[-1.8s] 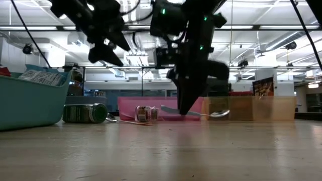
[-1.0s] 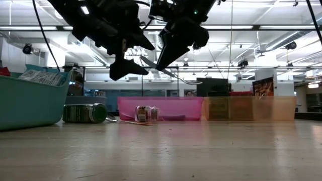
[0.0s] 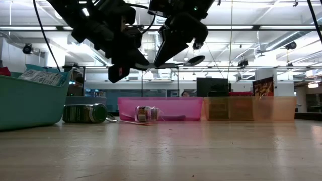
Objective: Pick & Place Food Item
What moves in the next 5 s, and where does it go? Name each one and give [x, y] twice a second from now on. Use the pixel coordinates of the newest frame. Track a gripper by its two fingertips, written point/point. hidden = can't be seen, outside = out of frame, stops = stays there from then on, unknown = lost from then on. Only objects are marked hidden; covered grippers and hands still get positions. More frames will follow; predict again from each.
grey-handled spoon: [171, 65] [170, 66] [167, 61] [156, 43] [151, 28] [150, 11] hidden hidden hidden hidden hidden
robot's left gripper: [147, 65]/[147, 64] [148, 68]/[148, 67] [149, 72]/[149, 71] [140, 47]/[140, 46] [135, 34]/[136, 33] [138, 21]/[138, 20] outside outside outside [155, 1]/outside [151, 34]/[152, 23]
robot's right gripper: [156, 67]/[156, 67] [150, 63]/[150, 63] [142, 44]/[146, 43] [153, 11]/[159, 11] outside outside outside outside outside outside outside

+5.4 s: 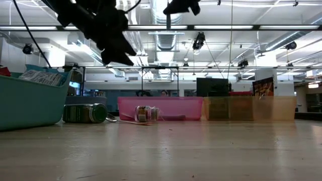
grey-handled spoon: [169, 5] [170, 11] [172, 17] [168, 31] [163, 52] [164, 74] [162, 94] [163, 102] [164, 105] [164, 113] [164, 115]
robot's left gripper: [134, 64]/[135, 54] [129, 69]/[130, 60] [129, 69]/[130, 60] [129, 69]/[130, 60] [128, 69]/[130, 60] [128, 70]/[129, 61] stops
robot's right gripper: [163, 12]/[164, 12] [166, 21]/[166, 21] [169, 27]/[169, 27] [166, 39]/[167, 39] [164, 59]/[164, 59] [166, 81]/[165, 81] [166, 103]/[165, 103] [167, 110]/[167, 110] [168, 111]/[167, 111] [170, 114]/[169, 114] [169, 114]/[168, 114]

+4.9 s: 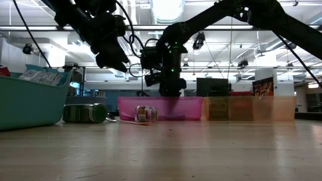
green spice jar: [85, 113] [85, 113] [85, 113] [85, 113] [85, 113] [85, 113] [86, 110] [89, 103] [92, 96] [107, 72] [140, 23]
robot's left gripper: [127, 71]/[128, 62] [129, 68]/[132, 58] [129, 69]/[131, 59] [113, 74]/[113, 67] [112, 71]/[102, 72] [106, 95]/[92, 98] [104, 110]/[87, 114] [100, 117]/[87, 120] [103, 112]/[90, 115] [127, 76]/[118, 75] [154, 14]/[155, 5]
robot's right gripper: [169, 114]/[168, 114] [174, 106]/[174, 106] [168, 83]/[169, 84] [178, 52]/[180, 55] [193, 51]/[195, 56] [195, 52]/[197, 58] [196, 56]/[198, 62] [196, 56]/[198, 61] [196, 57]/[198, 62] [195, 54]/[197, 60] [185, 31]/[185, 37]

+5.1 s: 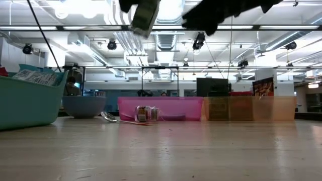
green spice jar: [146, 14] [162, 2] [154, 1] [151, 2] [151, 1] [151, 1] hidden hidden hidden hidden hidden
robot's left gripper: [156, 3]/outside outside outside outside outside outside outside outside outside outside outside
robot's right gripper: [182, 22]/[182, 29] outside outside outside outside outside outside outside outside outside outside

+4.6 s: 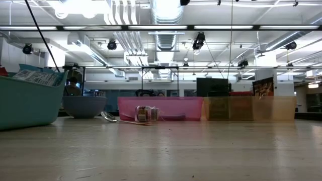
green spice jar: hidden hidden hidden hidden [148, 16] [148, 16] [149, 16] [163, 20] [198, 41] [211, 65] [215, 86]
robot's left gripper: outside outside outside [148, 15]/[149, 8] [152, 22]/[153, 16] [153, 20]/[153, 14] [153, 20]/[153, 14] [146, 28]/[149, 15] [131, 26]/[132, 15] [119, 21]/[119, 13] [117, 19]/[118, 12]
robot's right gripper: outside outside outside outside outside/[158, 8] [156, 2]/[155, 13] [156, 5]/[155, 11] [165, 7]/[165, 12] [203, 26]/[205, 29] [211, 58]/[216, 60] [211, 75]/[216, 77]

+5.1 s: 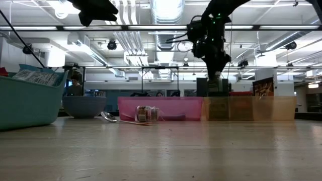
green spice jar: [215, 89] [214, 99] [214, 102] stops
robot's left gripper: [117, 19]/[117, 12] [117, 19]/[117, 12] [117, 19]/[117, 13] [117, 19]/[117, 12] [117, 21]/[118, 14] [123, 26]/[125, 20] [137, 46]/[139, 43] [135, 64]/[136, 64] [125, 87]/[120, 90] [122, 111]/[113, 115] [125, 114]/[117, 118]
robot's right gripper: [211, 78]/[216, 79] [210, 90]/[214, 91] [211, 95]/[215, 96] [209, 93]/[216, 95] [211, 85]/[219, 86] [211, 62]/[218, 66] [206, 56]/[211, 64] [194, 56]/[199, 64] [195, 60]/[200, 68] stops

